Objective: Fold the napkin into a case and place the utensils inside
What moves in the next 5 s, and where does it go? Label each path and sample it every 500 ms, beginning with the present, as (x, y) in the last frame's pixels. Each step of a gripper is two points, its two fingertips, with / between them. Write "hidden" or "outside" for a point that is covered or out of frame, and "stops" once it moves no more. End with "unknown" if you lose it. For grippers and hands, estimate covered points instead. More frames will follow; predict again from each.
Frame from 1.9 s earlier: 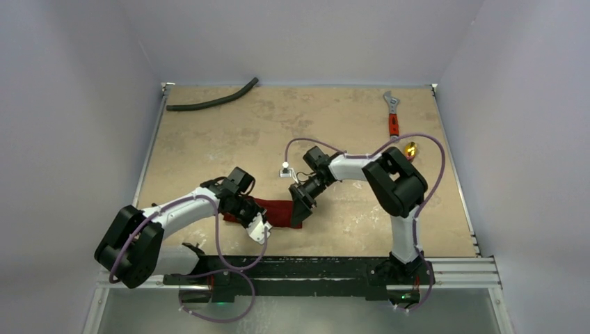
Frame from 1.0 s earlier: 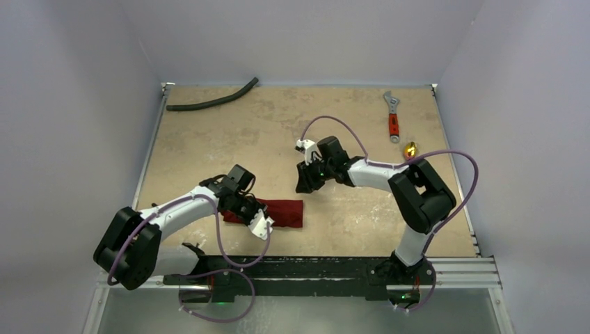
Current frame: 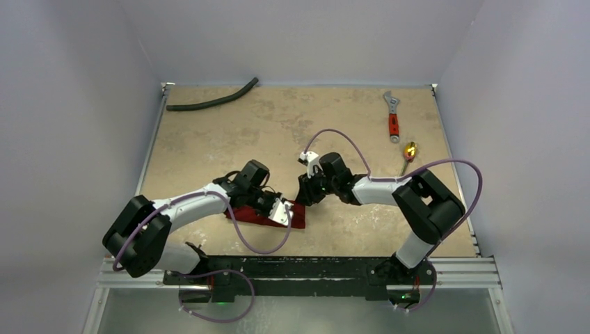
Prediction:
robot's left gripper: (286, 210)/(284, 214) (282, 215)/(282, 216) (282, 209)/(282, 210) (282, 209)/(282, 209) (285, 193)/(284, 199) (284, 192)/(284, 193) (284, 198)/(284, 199) (284, 201)/(283, 202) (284, 205)/(283, 205) (284, 199)/(284, 200) (282, 211)/(281, 212)
robot's right gripper: (296, 200)/(300, 196) (296, 200)/(300, 196) (298, 212)/(303, 206) (298, 210)/(299, 209) (296, 208)/(296, 208) (297, 208)/(297, 208) (293, 201)/(293, 201) (297, 203)/(297, 203) (297, 196)/(297, 196) stops

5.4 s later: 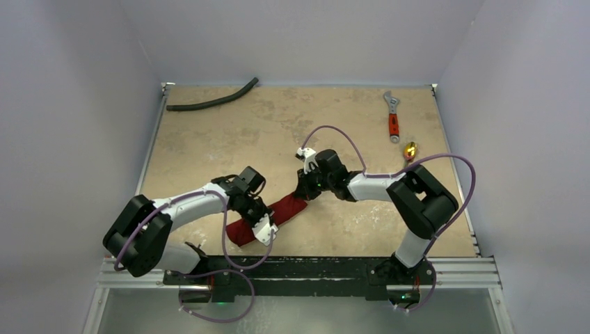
dark red folded napkin: (266, 220) (266, 219) (267, 218) (270, 214) (270, 210) (271, 208) stops
robot's left gripper: (270, 220)/(269, 221) (269, 220)/(269, 221) (269, 219)/(269, 220) (275, 213)/(274, 214) (272, 210)/(271, 211) (258, 219)/(257, 220) (259, 215)/(258, 215) (258, 215)/(258, 215) (247, 212)/(247, 213) (253, 194)/(253, 196) (253, 201)/(253, 202)
robot's right gripper: (295, 194)/(295, 194) (297, 179)/(297, 179) (283, 211)/(283, 211) (282, 200)/(282, 200) (273, 204)/(273, 204) (279, 199)/(279, 199) (270, 200)/(270, 200) (258, 209)/(258, 209) stops

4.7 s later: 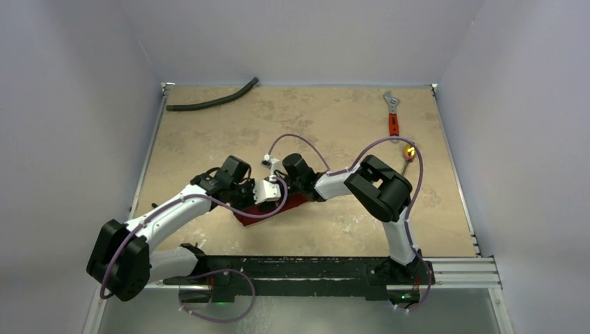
robot's left gripper: (251, 205)/(251, 206) (254, 200)/(255, 201) (252, 199)/(252, 200) (254, 203)/(254, 204) (251, 197)/(252, 198) (251, 204)/(251, 205) (248, 216)/(248, 216) (255, 211)/(255, 212) (254, 208)/(254, 209) (252, 193)/(252, 194) (240, 201)/(240, 202)

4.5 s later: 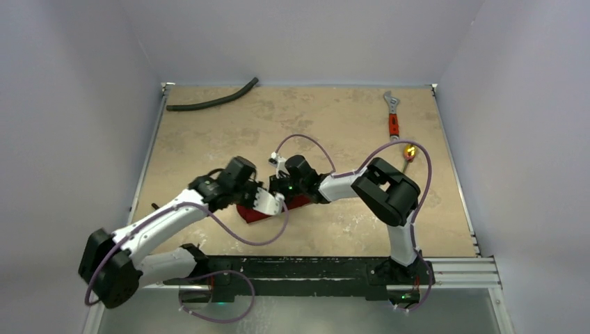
robot's left gripper: (250, 190)/(250, 191) (241, 203)/(241, 204) (247, 204)/(247, 206) (247, 200)/(247, 207) (248, 202)/(248, 205) (249, 206)/(248, 207) (249, 210)/(249, 211) (249, 207)/(249, 208) (249, 205)/(249, 205) (249, 202)/(249, 202) (255, 212)/(254, 212)
robot's right gripper: (263, 206)/(263, 206) (264, 204)/(264, 204) (253, 205)/(253, 205) stops

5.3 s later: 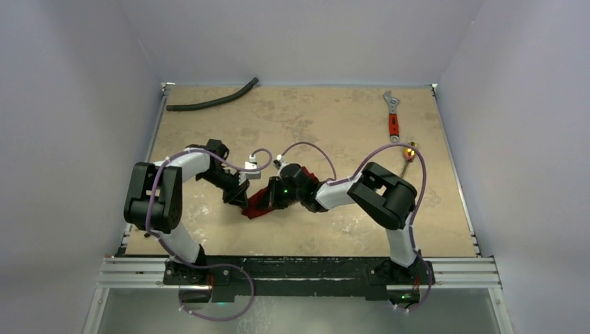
dark red folded napkin: (280, 194) (284, 197) (285, 197) (285, 197) (285, 197) (286, 195) (293, 193) (300, 191) (292, 193) (287, 188) (282, 184)
robot's left gripper: (249, 204)/(249, 206) (255, 200)/(255, 206) (248, 176)/(249, 198) (254, 196)/(241, 220) (262, 194)/(251, 211) (262, 198)/(258, 203) (267, 200)/(266, 202) (273, 194)/(273, 195) (264, 195)/(264, 195) (258, 186)/(258, 186) (257, 186)/(257, 186)
robot's right gripper: (258, 205)/(258, 205) (258, 191)/(258, 191) (260, 197)/(260, 197) (260, 198)/(260, 198) (261, 198)/(261, 198) (263, 195)/(263, 195) (274, 178)/(274, 178) (289, 180)/(289, 180) (316, 165)/(317, 164) (315, 146)/(331, 125) (299, 176)/(300, 149)

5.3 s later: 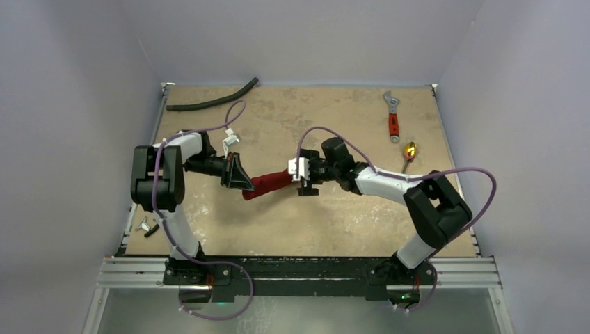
dark red folded napkin: (278, 181) (274, 177) (277, 193) (277, 203) (275, 199) (275, 197) stops
robot's left gripper: (256, 185)/(256, 186) (256, 182)/(255, 183) (252, 180)/(252, 181) (248, 194)/(248, 195) (243, 189)/(243, 189) (230, 170)/(243, 176) (255, 176)/(258, 182) (253, 193)/(253, 194) (252, 197)/(252, 197) (248, 156)/(256, 170) (216, 129)/(233, 142)
robot's right gripper: (297, 188)/(296, 162) (288, 170)/(288, 169) (290, 194)/(290, 193) (294, 220)/(294, 219) (288, 206)/(289, 195) (294, 189)/(301, 174) (294, 178)/(306, 166) (298, 192)/(298, 192) (300, 200)/(300, 200) (297, 150)/(315, 143) (390, 139)/(410, 155)

